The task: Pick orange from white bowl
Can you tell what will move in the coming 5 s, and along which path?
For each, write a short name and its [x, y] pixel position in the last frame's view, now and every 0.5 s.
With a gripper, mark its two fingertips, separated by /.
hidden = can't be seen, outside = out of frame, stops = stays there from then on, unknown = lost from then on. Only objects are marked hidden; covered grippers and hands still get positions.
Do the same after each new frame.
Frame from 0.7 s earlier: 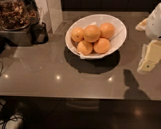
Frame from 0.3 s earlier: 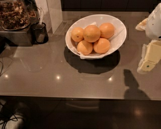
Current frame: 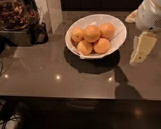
robot gripper: [126, 20]/[133, 64] [106, 11]/[117, 53] [100, 7]/[112, 49] [99, 5]/[110, 46] [92, 4]/[104, 41] [87, 4]/[99, 38] [87, 6]/[98, 39] [86, 10]/[96, 42] [85, 15]/[95, 45] [84, 19]/[94, 47] [84, 24]/[92, 47]

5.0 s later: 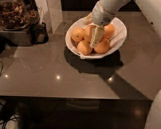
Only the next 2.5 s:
orange: [92, 34] [92, 34] [92, 34] [92, 32] [92, 29] [97, 34]
robot gripper: [84, 24]/[92, 47] [84, 27]/[90, 43] [84, 27]/[89, 42] [84, 26]/[89, 41] [84, 22]/[89, 39] [88, 26]/[94, 44]

